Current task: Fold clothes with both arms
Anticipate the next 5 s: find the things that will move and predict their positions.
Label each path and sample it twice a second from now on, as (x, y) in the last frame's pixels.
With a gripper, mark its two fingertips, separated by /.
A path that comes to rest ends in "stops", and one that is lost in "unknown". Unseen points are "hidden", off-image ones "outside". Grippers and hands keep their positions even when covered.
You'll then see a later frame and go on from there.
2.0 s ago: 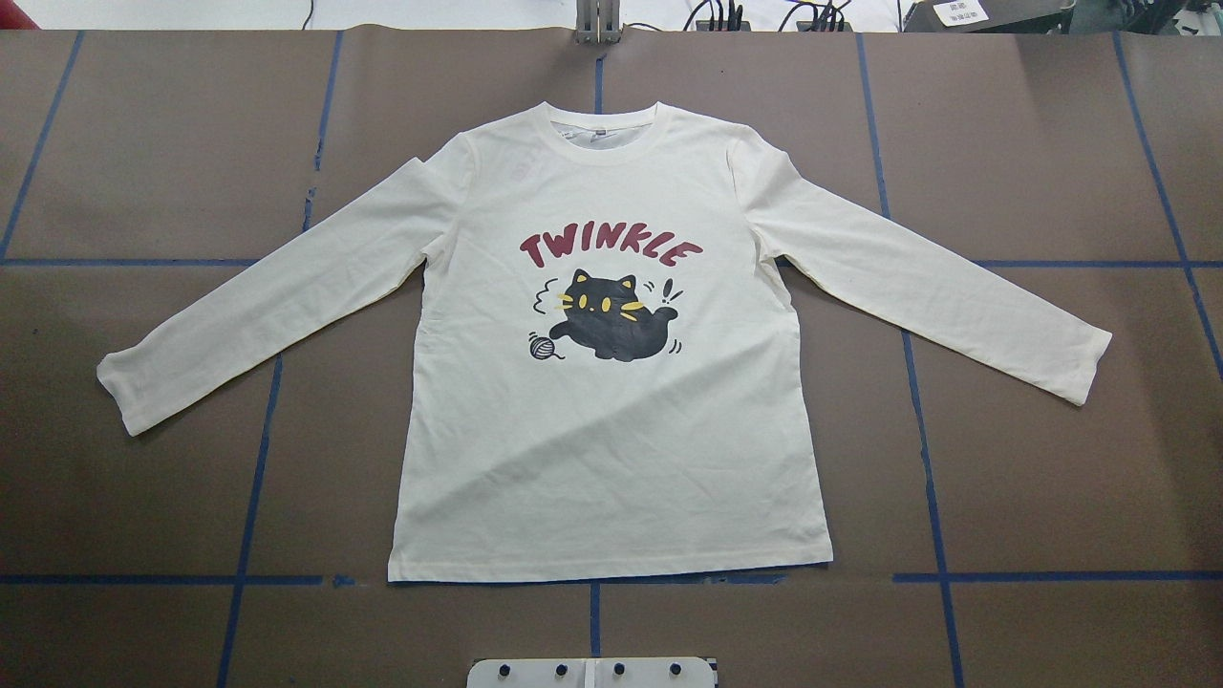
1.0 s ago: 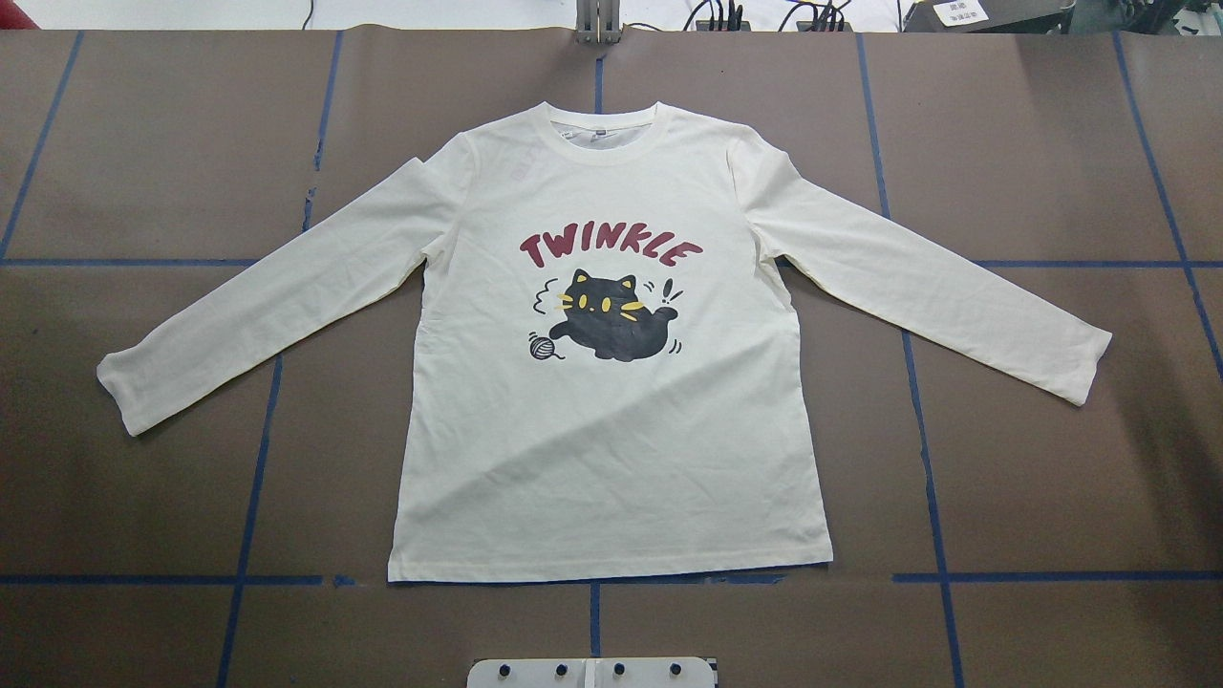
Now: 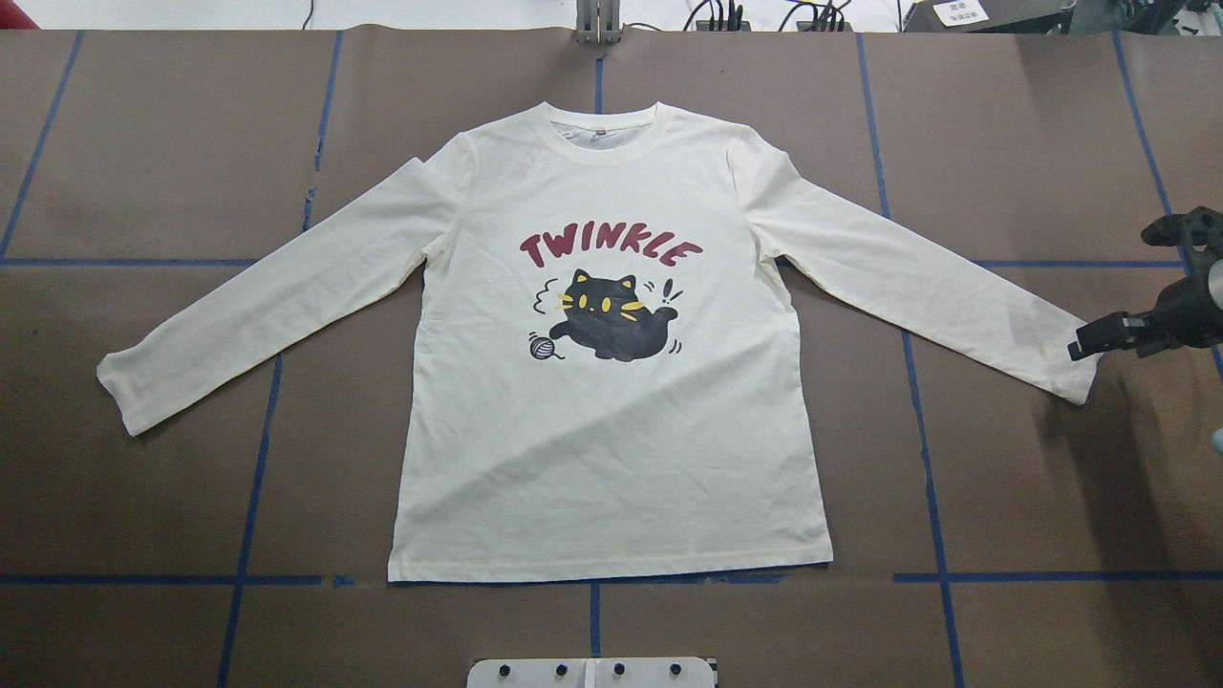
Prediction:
white long-sleeve shirt: (604, 340) (604, 340) (604, 340) (604, 340) (602, 339) (595, 337) (578, 338) (567, 343) stops
robot's right gripper: (1073, 353)/(1135, 350) (1070, 366)/(1133, 362) (1072, 370)/(1119, 367) (1075, 371)/(1093, 369) (1056, 354)/(1059, 354) (958, 254)/(959, 254) (756, 107)/(758, 107) (512, 134)/(514, 134) (423, 229)/(435, 228) (415, 249)/(479, 242) (548, 195)/(624, 194)

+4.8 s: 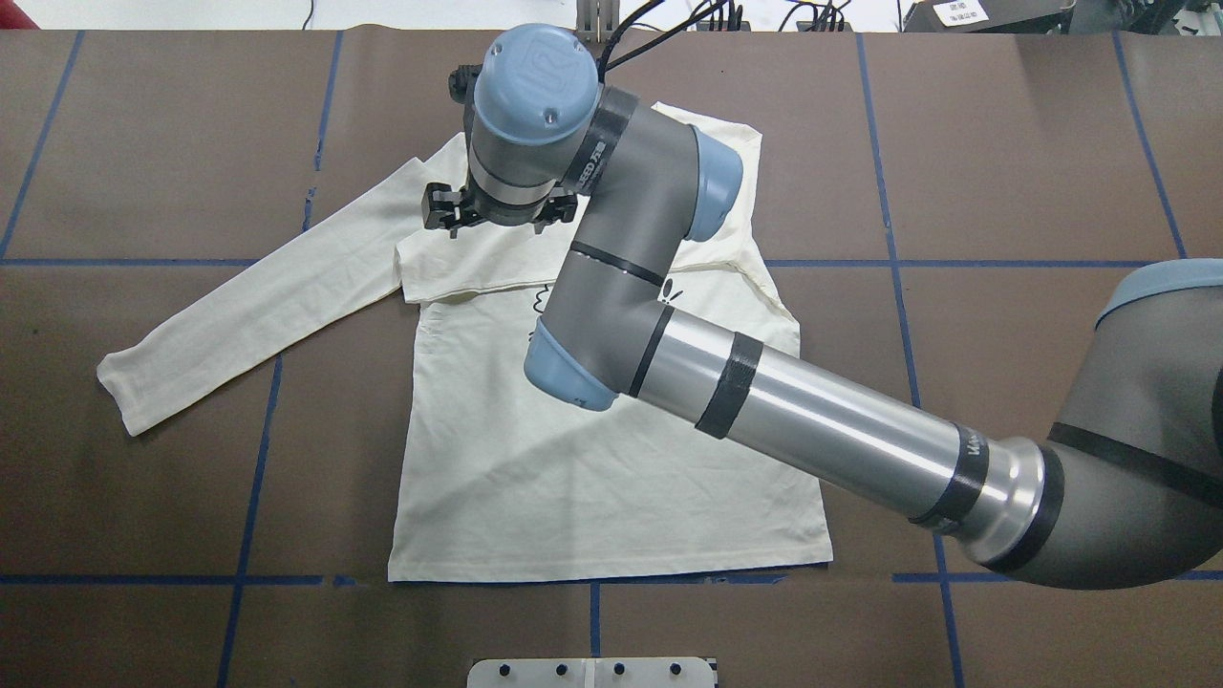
white long-sleeve shirt: (566, 348) (566, 348) (566, 348) (566, 348) (566, 348) (566, 348) (566, 348) (570, 348) (580, 346) (590, 346) (603, 351)
robot's left gripper: outside outside/(71, 297) (74, 395)/(146, 369) (75, 405)/(146, 379) (79, 404)/(148, 379) (96, 400)/(144, 383) (128, 397)/(147, 389) (164, 391)/(166, 390) (241, 353)/(243, 352) (332, 209)/(334, 208) (552, 102)/(554, 100)
robot's right gripper: (461, 229)/(538, 225) (674, 172)/(748, 166) (825, 153)/(895, 140) (838, 154)/(908, 141) (837, 155)/(907, 143) (836, 155)/(906, 143) (835, 155)/(905, 142) (838, 154)/(907, 142) (875, 154)/(945, 144) (976, 180)/(1047, 172) (1042, 205)/(1114, 197)

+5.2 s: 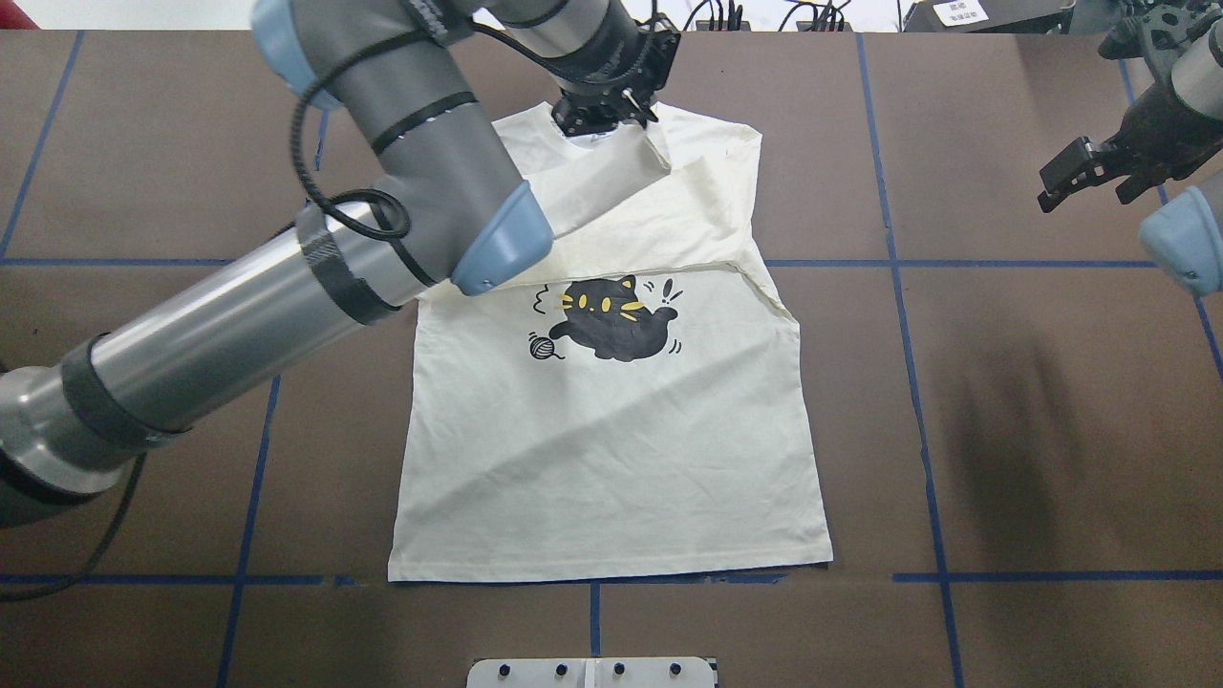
robot's left gripper: (643, 125)/(646, 123) (742, 223)/(744, 222) (746, 277)/(791, 249) (627, 304)/(697, 277) (427, 342)/(507, 341) (350, 355)/(432, 361) stops
robot's right gripper: (1044, 207)/(1117, 198) (1045, 207)/(1118, 199) (1036, 204)/(1109, 197) (963, 238)/(1034, 236) (849, 366)/(925, 371) (770, 519)/(846, 525) (772, 548)/(847, 555) (775, 550)/(847, 557) (785, 549)/(854, 556) (795, 549)/(851, 555) (808, 550)/(835, 553)

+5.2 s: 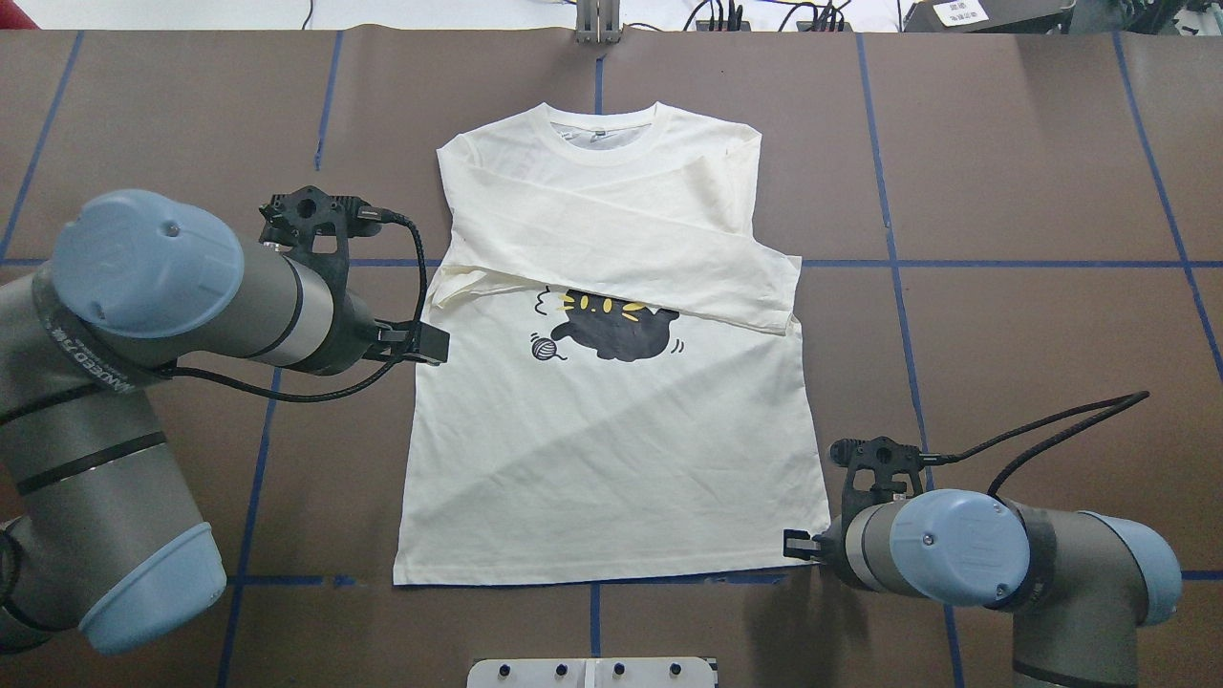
white long-sleeve shirt: (610, 355) (610, 355) (608, 354) (608, 354) (608, 354) (608, 354) (608, 354) (607, 355) (605, 359) (604, 366) (602, 381)
robot's left gripper: (353, 350)/(434, 355) (351, 351)/(432, 356) (326, 418)/(404, 406) (365, 537)/(432, 516) (373, 566)/(434, 547) (378, 567)/(435, 549) (383, 567)/(434, 551) (403, 561)/(414, 557) (410, 559)/(412, 558) (405, 590)/(408, 590) outside
robot's right gripper: (810, 549)/(831, 551) (814, 544)/(816, 545) (797, 518)/(799, 518) (790, 504)/(792, 505) (788, 503)/(791, 504) (789, 503)/(792, 504) (790, 503)/(793, 503) (791, 502)/(793, 502) (795, 499)/(797, 500) (820, 539)/(822, 539) (876, 637)/(879, 637)

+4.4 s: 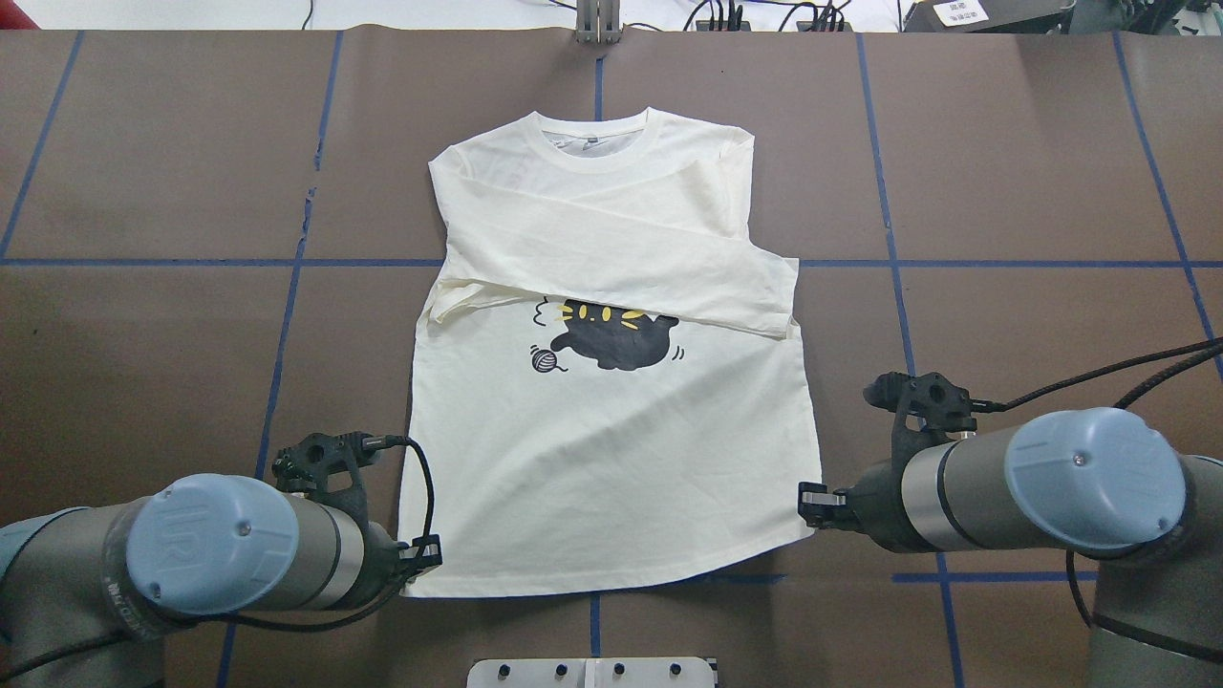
white long-sleeve shirt: (604, 361) (603, 377) (601, 393) (600, 409) (594, 379) (589, 350) (590, 336) stops
robot's left gripper: (408, 571)/(410, 571) (396, 683)/(399, 683) outside (367, 571)/(370, 571) (339, 411)/(342, 410) (357, 334)/(359, 334) (376, 288)/(378, 288) (370, 271)/(373, 271) (385, 264)/(388, 263) (372, 258)/(409, 251) (347, 249)/(422, 236)
robot's right gripper: (810, 518)/(812, 518) (861, 615)/(864, 615) (879, 638)/(881, 638) (847, 490)/(849, 490) (807, 344)/(810, 345) (774, 239)/(777, 240) (757, 200)/(759, 201) (759, 200)/(761, 201) (751, 198)/(753, 199) (741, 199)/(767, 209) (750, 269)/(814, 287)

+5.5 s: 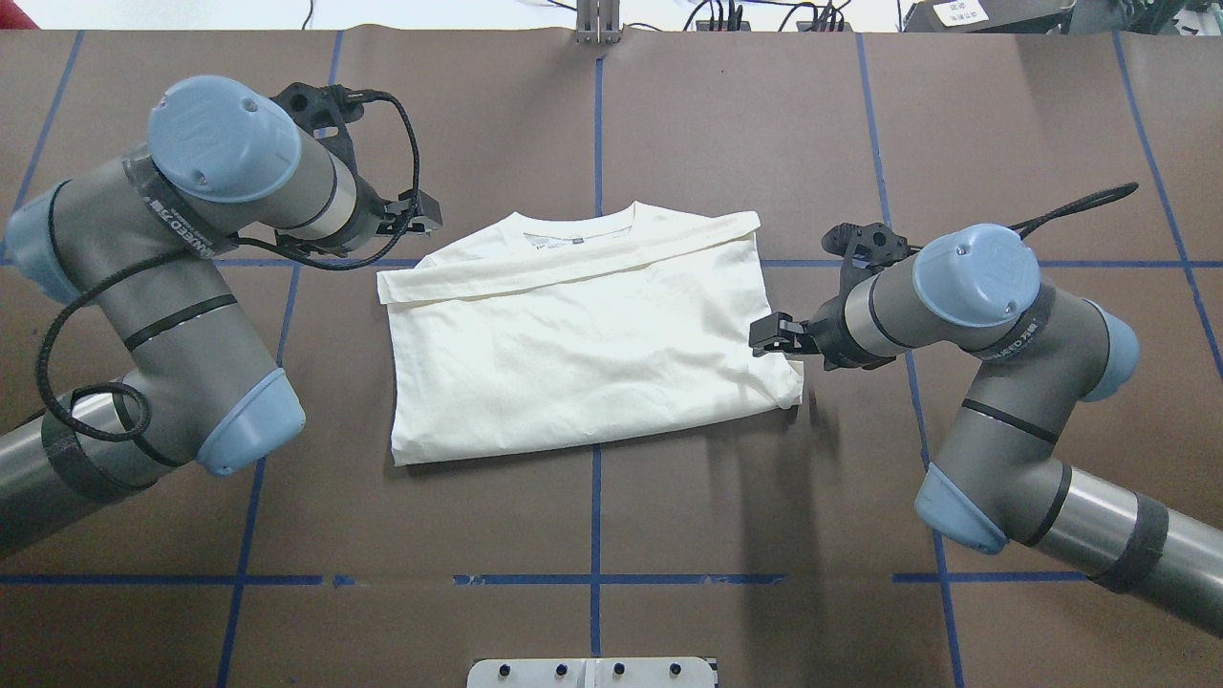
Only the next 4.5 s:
white long-sleeve shirt: (590, 333) (598, 341) (606, 350) (655, 406) (722, 487) stops
robot's left gripper: (347, 248)/(423, 234) (350, 250)/(426, 235) (354, 249)/(430, 234) (355, 248)/(433, 232) (382, 282)/(459, 263) (434, 393)/(507, 367) (466, 521)/(533, 488) (471, 536)/(531, 503) (467, 523)/(521, 493) (488, 509)/(500, 502)
robot's right gripper: (757, 349)/(822, 362) (753, 384)/(804, 392) (783, 404)/(787, 405) (832, 514)/(837, 515) (889, 653)/(898, 651) (829, 548)/(896, 547) (830, 412)/(901, 422) (834, 389)/(905, 401) (826, 382)/(896, 395) (826, 381)/(897, 393)

